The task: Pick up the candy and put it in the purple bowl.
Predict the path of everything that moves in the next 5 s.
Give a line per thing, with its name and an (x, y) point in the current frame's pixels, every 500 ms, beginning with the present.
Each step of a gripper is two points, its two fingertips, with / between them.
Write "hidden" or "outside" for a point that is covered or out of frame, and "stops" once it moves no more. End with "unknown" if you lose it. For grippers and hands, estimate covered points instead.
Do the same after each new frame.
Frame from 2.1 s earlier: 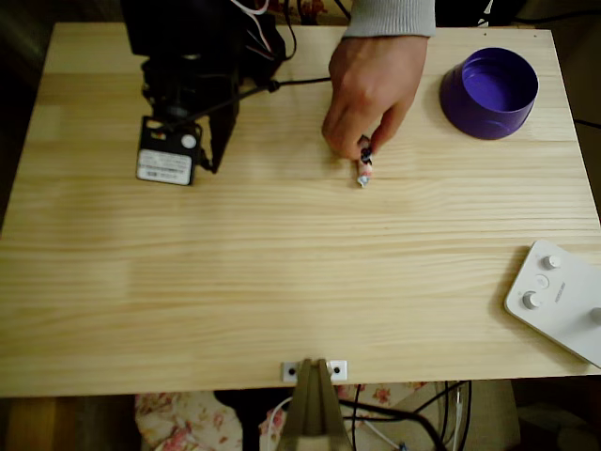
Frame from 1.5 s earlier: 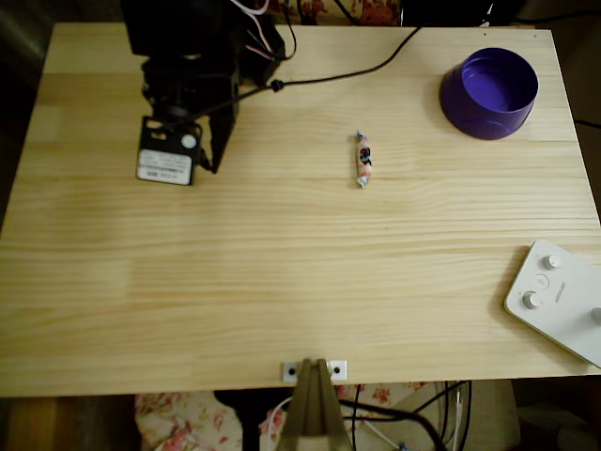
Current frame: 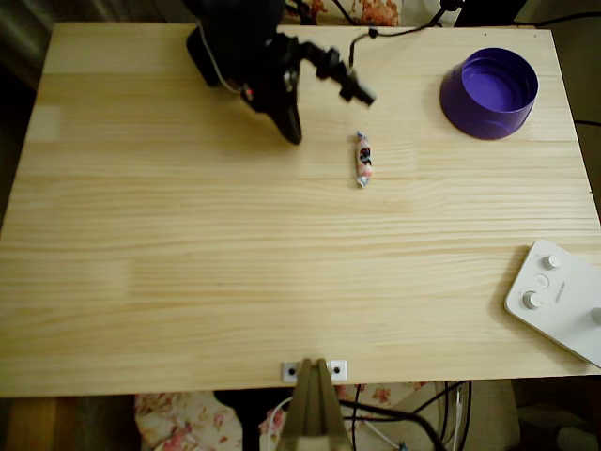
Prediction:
gripper: (298, 144)/(298, 145) (250, 180)/(249, 180) (211, 172)/(211, 172) stops

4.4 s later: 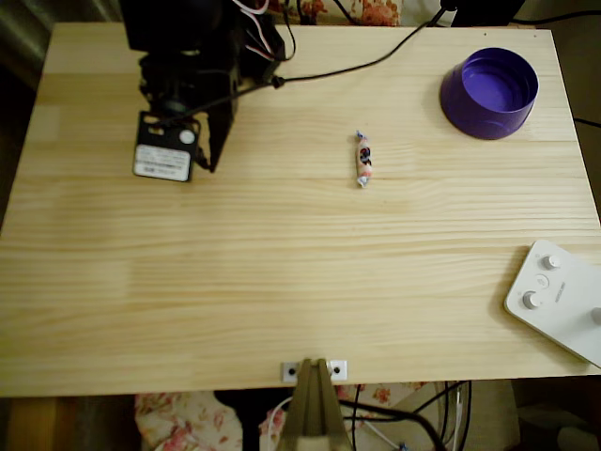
gripper: (212, 172)/(211, 172) (212, 172)/(211, 172) (212, 172)/(211, 172) (215, 170)/(214, 170) (235, 145)/(234, 145) (281, 120)/(280, 120) (337, 112)/(336, 112) (333, 133)/(333, 133) (371, 117)/(369, 117) (369, 129)/(320, 130) (383, 144)/(328, 143)

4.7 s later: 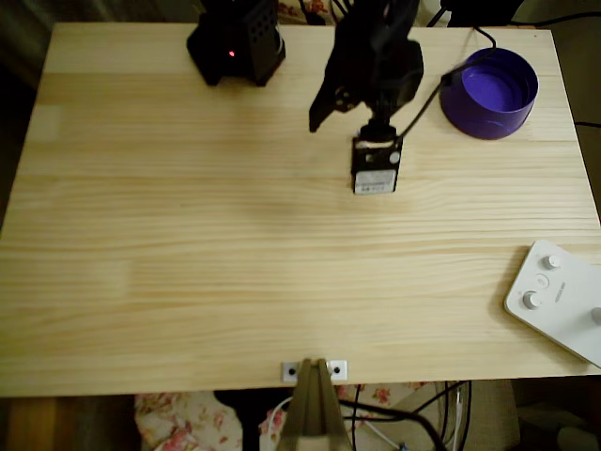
gripper: (367, 133)/(314, 131) (392, 141)/(338, 142) (382, 157)/(331, 153) (382, 153)/(331, 149) (403, 148)/(351, 147) (406, 152)/(356, 151) (401, 153)/(357, 151) (396, 158)/(362, 156) (385, 160)/(362, 158) (371, 158)/(356, 156) (368, 158)/(356, 156)

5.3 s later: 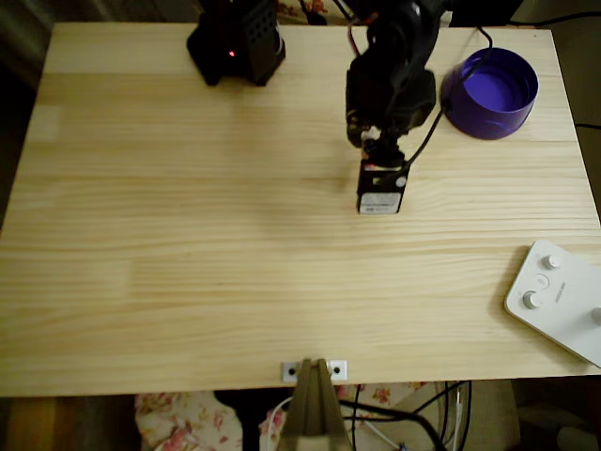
pink wrapped candy: (370, 152) (398, 106) (482, 31) (533, 17) (513, 62) (486, 95) stops
gripper: (374, 149)/(361, 148) (407, 105)/(392, 108) (484, 2)/(470, 15) outside/(536, 10) (549, 30)/(529, 50) (530, 54)/(492, 83) (455, 100)/(453, 101) (283, 179)/(282, 179) (233, 167)/(232, 167) (219, 168)/(218, 168) (220, 168)/(219, 168)

